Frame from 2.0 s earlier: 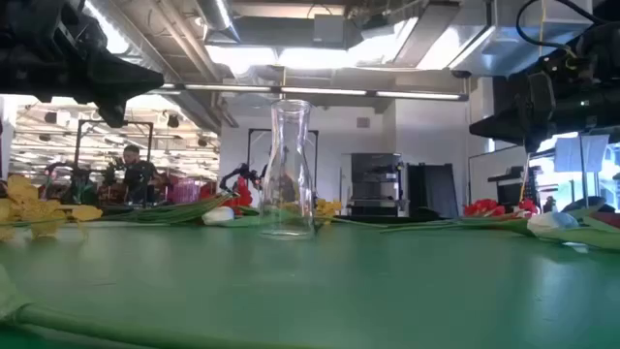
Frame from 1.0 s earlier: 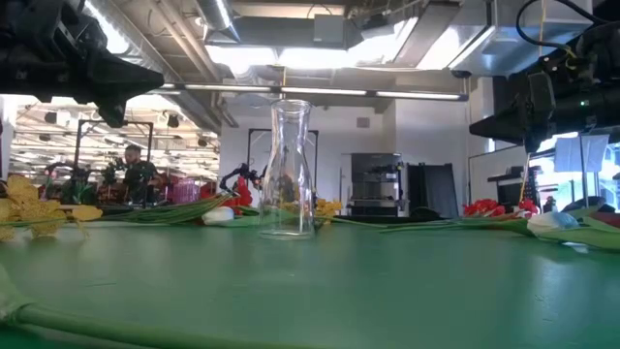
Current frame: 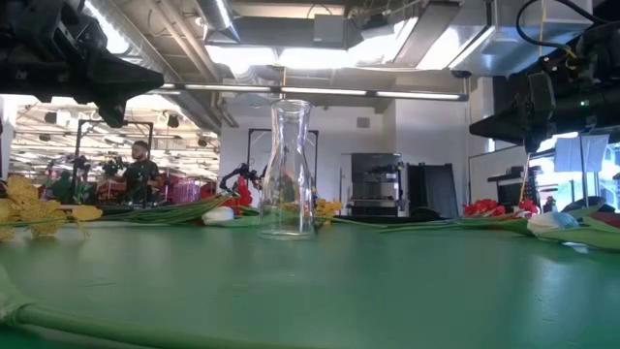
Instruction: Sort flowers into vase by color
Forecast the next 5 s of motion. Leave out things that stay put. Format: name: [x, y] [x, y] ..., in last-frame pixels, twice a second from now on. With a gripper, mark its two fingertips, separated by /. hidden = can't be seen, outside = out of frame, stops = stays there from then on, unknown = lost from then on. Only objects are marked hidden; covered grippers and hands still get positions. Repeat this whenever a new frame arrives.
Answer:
robot's right gripper: [470, 132]/[471, 134] [470, 132]/[471, 134] [470, 132]/[471, 134] [470, 132]/[471, 134] [470, 132]/[471, 134] [470, 132]/[471, 134] [469, 126]/[470, 128] [474, 77]/[474, 80] [493, 82]/[494, 85] [552, 127]/[554, 130] outside

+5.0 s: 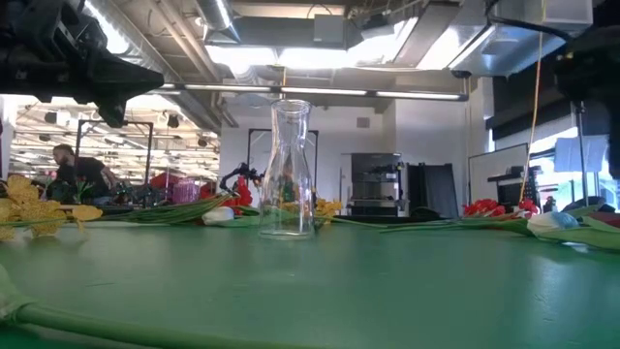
blue and white tulip: [577, 232] [577, 232] [577, 232] [525, 162] hidden hidden hidden [287, 29] [295, 48] [292, 78] [290, 102]
robot's right gripper: outside outside outside [610, 213]/[611, 213] outside outside outside outside outside [286, 11]/[286, 15] [332, 43]/[331, 60]

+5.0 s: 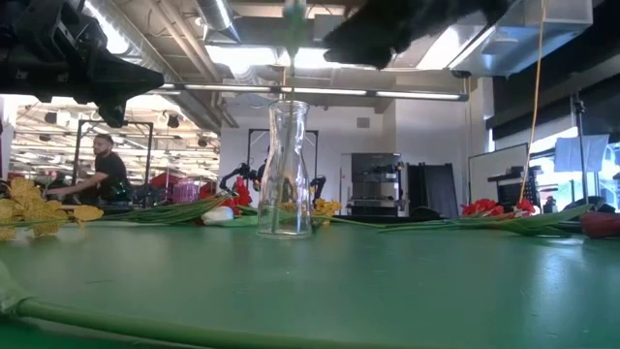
blue and white tulip: [281, 219] [281, 219] [281, 219] [281, 219] [282, 219] [283, 219] [284, 219] [298, 195] [304, 91] hidden hidden
robot's right gripper: [332, 43]/[331, 60] [359, 134]/[362, 134] [340, 156]/[344, 159] [347, 204]/[350, 202] [349, 220]/[351, 218] [348, 220]/[349, 219] [350, 231]/[354, 231] [359, 208]/[359, 208] [358, 106]/[359, 106] outside outside

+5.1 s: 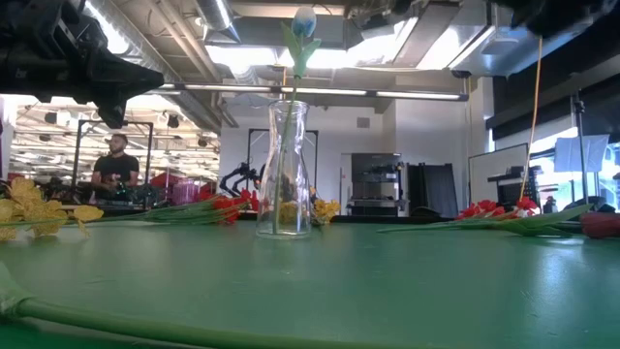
blue and white tulip: hidden [316, 19] [297, 44] [292, 58] [290, 63] [263, 94] stops
robot's left gripper: [161, 79]/[160, 77] [161, 74]/[160, 72] [161, 74]/[160, 73] [161, 74]/[160, 73] [161, 74]/[160, 73] [161, 74]/[160, 73] [161, 75]/[161, 73] [160, 52]/[159, 51] [173, 125]/[174, 124] [157, 195]/[164, 196] [141, 223]/[148, 226]
robot's right gripper: outside outside [286, 17]/[286, 17] [283, 29]/[283, 29] [282, 35]/[282, 36] [275, 57]/[276, 61] [277, 17]/[276, 40] outside outside outside outside

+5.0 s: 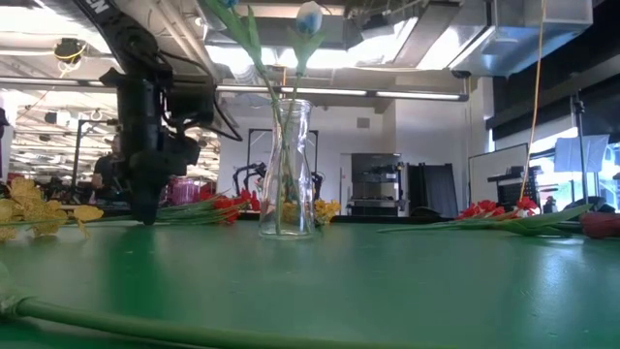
red flower bunch: [193, 210] [203, 184] [227, 85] [213, 43] [207, 64] [206, 89] [209, 118] [208, 129] [193, 135] stops
robot's left gripper: [141, 223]/[148, 226] [159, 197]/[160, 197] [202, 90]/[203, 90] [211, 72]/[211, 72] [196, 96]/[197, 96] [203, 121]/[203, 121] [206, 138]/[207, 137] [203, 151]/[206, 150] [186, 159]/[198, 158] [171, 141]/[184, 139] [168, 117]/[178, 107]

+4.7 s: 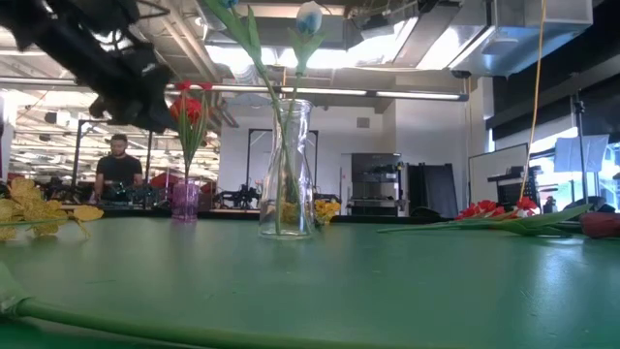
yellow flower bunch: [35, 210] [35, 210] [35, 210] [35, 210] [45, 209] [62, 206] [118, 50] hidden hidden [294, 12] [298, 28]
robot's left gripper: [165, 129]/[178, 126] [153, 116]/[159, 96] outside outside outside outside [26, 79]/[26, 79] outside outside outside outside

